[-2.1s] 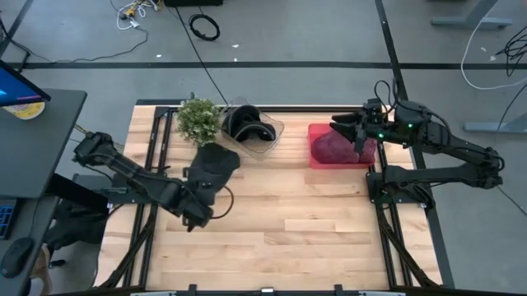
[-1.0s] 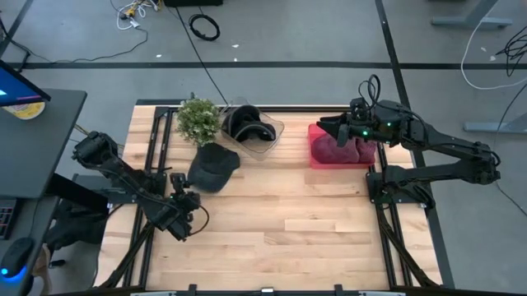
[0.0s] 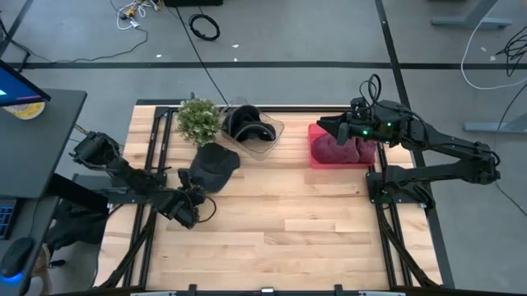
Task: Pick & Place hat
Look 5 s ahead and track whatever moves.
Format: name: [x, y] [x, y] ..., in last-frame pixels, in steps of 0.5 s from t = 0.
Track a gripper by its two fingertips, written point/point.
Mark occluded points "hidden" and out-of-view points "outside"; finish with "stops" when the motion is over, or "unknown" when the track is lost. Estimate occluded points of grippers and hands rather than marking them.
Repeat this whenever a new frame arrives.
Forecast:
dark gray baseball cap: [214, 168] [215, 166] [217, 162] [219, 160] [238, 164] [257, 137] [265, 122] [268, 126] [280, 131] [285, 120] [290, 114]
robot's left gripper: [201, 178]/[202, 189] [202, 172]/[204, 183] [202, 171]/[204, 177] [203, 174]/[204, 174] [219, 174]/[219, 175] [231, 146]/[232, 147] [225, 120]/[225, 121] [236, 134]/[236, 135] [256, 149]/[257, 149] [264, 135]/[265, 135] [272, 130]/[272, 130]
robot's right gripper: [317, 122]/[320, 119] [317, 121]/[320, 118] [317, 119]/[320, 116] [317, 119]/[320, 116] [316, 120]/[319, 116] [315, 130]/[317, 124] [320, 119]/[317, 110] [302, 125]/[302, 124] [283, 110]/[283, 110] [288, 89]/[288, 89] [285, 95]/[287, 92]

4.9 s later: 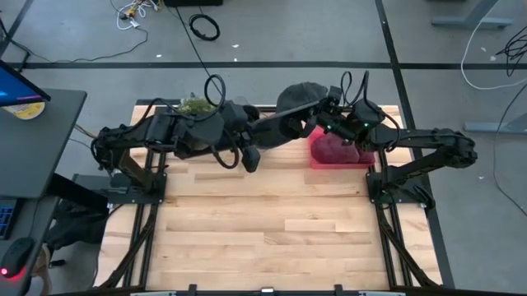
dark gray baseball cap: [289, 114] [293, 112] [296, 112] [297, 113] [296, 111] [294, 110] [294, 110] [286, 115] [274, 138] [264, 142] [255, 139]
robot's left gripper: [270, 130]/[271, 130] [270, 128]/[270, 128] [269, 127]/[270, 127] [269, 126]/[270, 127] [272, 127]/[272, 127] [271, 123]/[272, 124] [267, 122]/[268, 123] [263, 122]/[263, 122] [243, 142]/[244, 142] [244, 143]/[244, 143] [239, 121]/[239, 121]
robot's right gripper: [286, 93]/[287, 92] [289, 96]/[293, 87] [303, 102]/[306, 91] [308, 113]/[308, 101] [306, 87]/[309, 82] [296, 100]/[300, 89] [304, 113]/[307, 95] [328, 103]/[335, 90] [336, 104]/[344, 93] [332, 106]/[340, 96] [328, 110]/[335, 100]

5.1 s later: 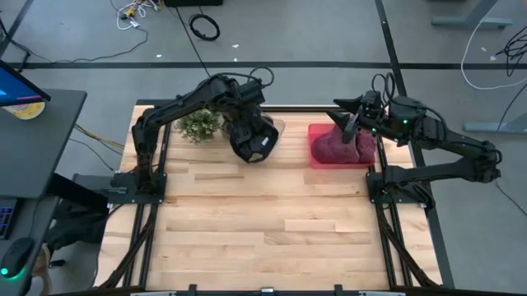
clear plastic bin: [250, 129] [250, 130] [249, 132] [244, 134] [240, 137] [240, 138] [243, 140] stops
black folded cap: [248, 125] [246, 127] [243, 128] [238, 131] [233, 135] [234, 136] stops
robot's left gripper: [239, 120]/[240, 120] [251, 135]/[251, 135] [254, 137]/[254, 137] [252, 132]/[252, 133] [244, 130]/[245, 130] [246, 132]/[247, 132] [256, 132]/[256, 132] [249, 136]/[249, 137] [251, 141]/[251, 141] [251, 146]/[252, 146] [248, 140]/[253, 145]
robot's right gripper: [326, 110]/[334, 101] [319, 113]/[327, 103] [318, 113]/[326, 104] [315, 119]/[322, 109] stops

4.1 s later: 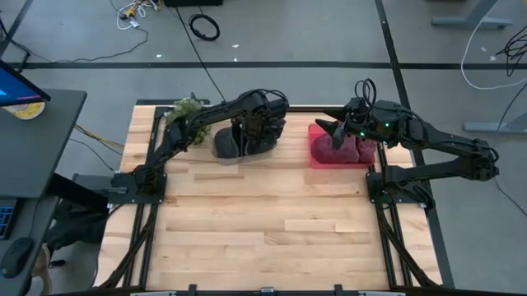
robot's left gripper: [251, 143]/[252, 143] [251, 145]/[252, 146] [247, 139]/[254, 146] [244, 131]/[254, 144] [270, 138]/[272, 142] [291, 163]/[291, 163] [272, 175]/[272, 175] [236, 157]/[236, 157] [212, 158]/[212, 158] [200, 161]/[200, 161] [201, 168]/[201, 168]
robot's right gripper: [316, 120]/[322, 111] [316, 121]/[323, 111] [316, 121]/[323, 112] [316, 123]/[323, 113] [318, 126]/[325, 116] [319, 125]/[326, 116] [319, 127]/[325, 119] [315, 127]/[322, 120] [311, 129]/[318, 123] stops

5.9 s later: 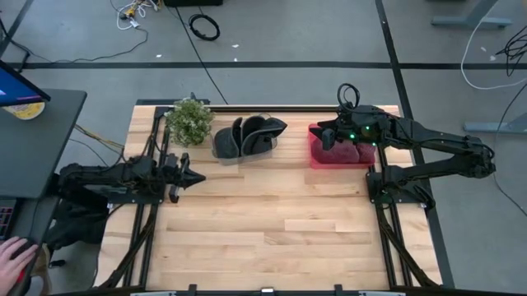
robot's right gripper: [309, 129]/[317, 124] [324, 136]/[327, 133] [334, 148]/[334, 148] [349, 156]/[349, 156] [347, 159]/[347, 159] [340, 167]/[340, 167] [332, 174]/[332, 174] stops

